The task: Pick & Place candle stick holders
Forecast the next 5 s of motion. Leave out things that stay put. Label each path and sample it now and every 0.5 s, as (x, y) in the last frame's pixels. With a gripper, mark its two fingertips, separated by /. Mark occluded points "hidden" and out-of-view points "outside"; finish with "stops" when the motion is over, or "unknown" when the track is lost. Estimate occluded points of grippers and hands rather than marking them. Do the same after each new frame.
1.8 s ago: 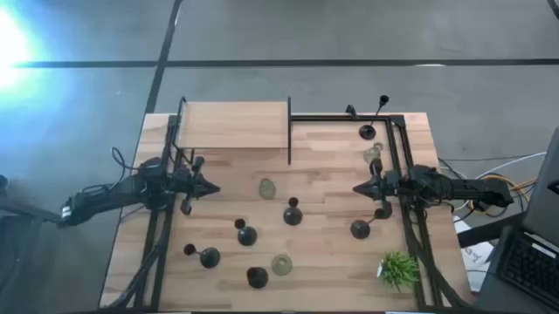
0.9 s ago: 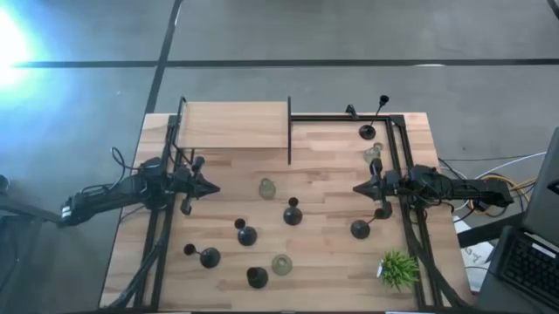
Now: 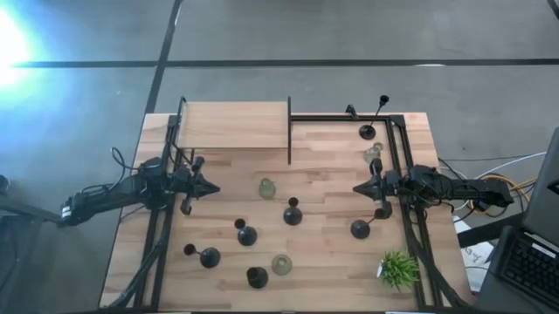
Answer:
robot's right gripper: (353, 189)/(353, 189) (356, 177)/(356, 177) (371, 167)/(371, 167) (359, 150)/(359, 150) (364, 133)/(368, 130) (371, 134)/(380, 128) (376, 132)/(385, 128) (381, 127)/(389, 125) (379, 127)/(386, 123) (378, 121)/(385, 120) (370, 124)/(376, 123)

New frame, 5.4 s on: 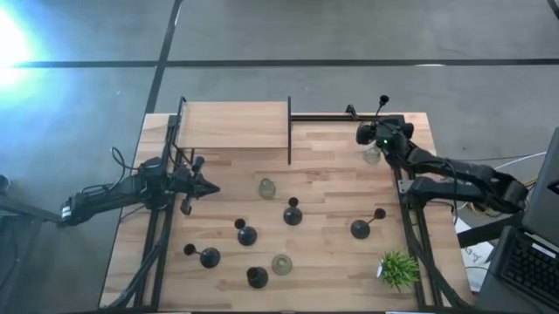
tall black candlestick holder: (374, 119) (374, 119) (374, 119) (375, 118) (369, 111) (358, 101) (328, 94) (298, 90) (278, 91) (271, 87) (273, 89)
robot's right gripper: (374, 121)/(382, 120) (371, 118)/(383, 118) (375, 115)/(386, 115) (379, 114)/(383, 114) (379, 113)/(379, 113) (360, 96)/(361, 96) (330, 85)/(330, 85) (294, 85)/(294, 85) (278, 84)/(278, 84) (269, 83)/(269, 83) (271, 84)/(271, 84)

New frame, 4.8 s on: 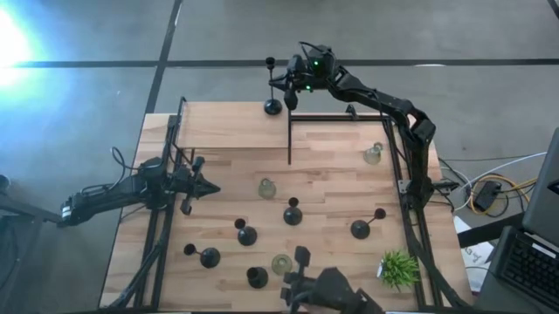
robot's right gripper: (271, 83)/(271, 83) (271, 85)/(271, 85) (272, 86)/(272, 85) (271, 89)/(273, 82) (282, 93)/(284, 83) (301, 119)/(301, 110) (326, 158)/(324, 150) (362, 179)/(362, 173) (377, 199)/(377, 194) (383, 211)/(382, 207) (381, 217)/(379, 213)

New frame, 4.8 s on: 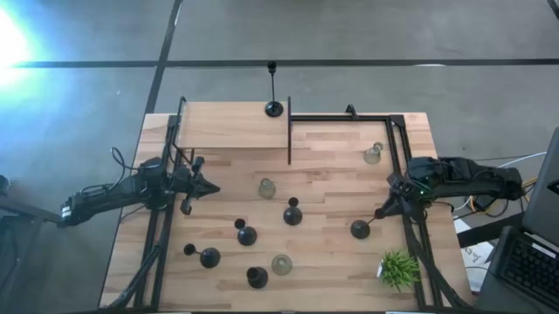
tall black candlestick holder: (368, 223) (368, 223) (368, 223) (368, 223) (368, 223) (368, 223) (368, 227) (362, 229) (344, 222) (332, 217) (321, 211)
robot's right gripper: (382, 216)/(380, 213) (378, 218)/(375, 215) (375, 221)/(372, 217) (375, 220)/(372, 216) (376, 222)/(371, 217) (374, 223)/(370, 219) (371, 222)/(370, 221) (362, 217)/(362, 217) (344, 212)/(344, 212) (325, 208)/(325, 208) (321, 203)/(321, 203)

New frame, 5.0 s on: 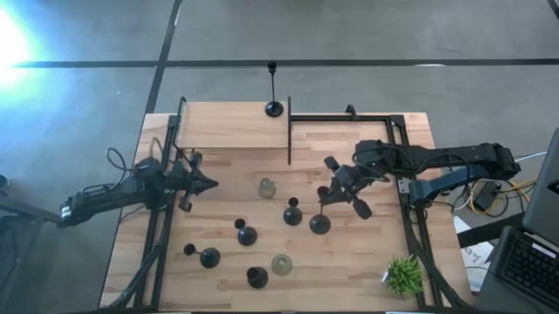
tall black candlestick holder: (321, 211) (322, 190) (315, 169) (297, 165) (288, 166) (282, 167) (280, 167) (280, 165) (267, 144) (251, 118) (242, 95)
robot's left gripper: (219, 184)/(219, 185) (208, 166)/(207, 168) (246, 153)/(244, 164) (277, 160)/(274, 171) (284, 155)/(281, 166) (284, 153)/(281, 165) (284, 155)/(282, 162) (283, 158)/(283, 159) (274, 143)/(274, 145) (247, 107)/(247, 108) (239, 85)/(240, 85)
robot's right gripper: (321, 203)/(321, 203) (325, 186)/(324, 185) (316, 163)/(316, 163) (299, 158)/(299, 158) (289, 159)/(289, 159) (282, 160)/(282, 160) (281, 161)/(281, 161) (283, 161)/(283, 159) (314, 169)/(311, 159) (329, 170)/(328, 163) (333, 162)/(334, 157)

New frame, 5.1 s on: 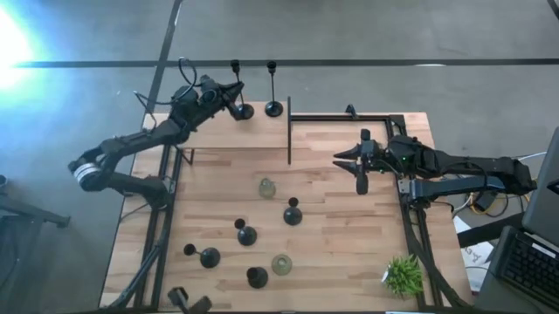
robot's left gripper: (241, 83)/(241, 83) (248, 82)/(249, 82) (249, 81)/(249, 81) (250, 82)/(250, 82) (251, 82)/(252, 82) (251, 86)/(253, 87) (246, 85)/(248, 87) (238, 101)/(240, 103) (216, 151)/(216, 154) (208, 194)/(207, 196) (207, 223)/(207, 223)

